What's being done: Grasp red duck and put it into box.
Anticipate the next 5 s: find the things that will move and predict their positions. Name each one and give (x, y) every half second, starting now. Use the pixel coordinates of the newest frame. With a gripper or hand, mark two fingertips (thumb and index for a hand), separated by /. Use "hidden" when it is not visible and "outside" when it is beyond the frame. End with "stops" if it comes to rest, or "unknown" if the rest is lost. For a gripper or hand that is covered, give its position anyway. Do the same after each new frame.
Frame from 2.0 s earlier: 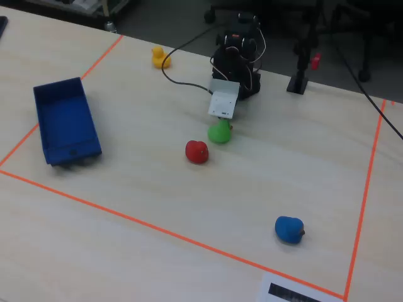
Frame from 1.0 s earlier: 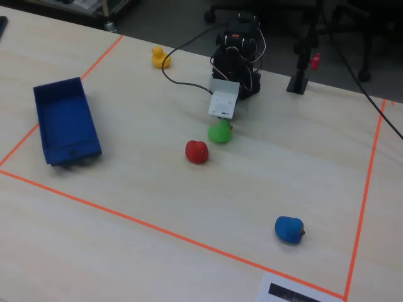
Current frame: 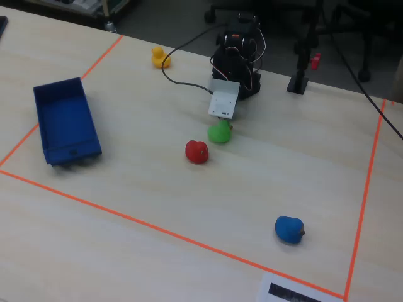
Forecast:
gripper: (222, 119)/(222, 119) (222, 119)/(222, 119) (221, 119)/(222, 119) (218, 117)/(219, 117) (214, 102)/(214, 102) (208, 128)/(218, 130) (199, 146)/(217, 151) (190, 150)/(207, 156) (192, 150)/(209, 155) (190, 153)/(207, 157) (188, 154)/(192, 155)

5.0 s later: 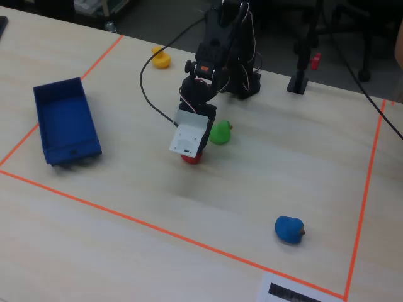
red duck: (192, 153) (133, 125) (75, 101) (58, 120) (58, 126) (59, 134) stops
human hand: outside outside outside (386, 157)/(399, 167) (378, 159)/(401, 177) outside outside outside outside outside outside
gripper: (188, 154)/(192, 155) (131, 129)/(134, 131) (68, 99)/(69, 102) (50, 119)/(51, 122) (51, 122)/(52, 128) (47, 106)/(47, 116) (104, 92)/(104, 92) (200, 101)/(200, 101) (217, 112)/(217, 112) (219, 120)/(219, 120) (219, 119)/(219, 119)

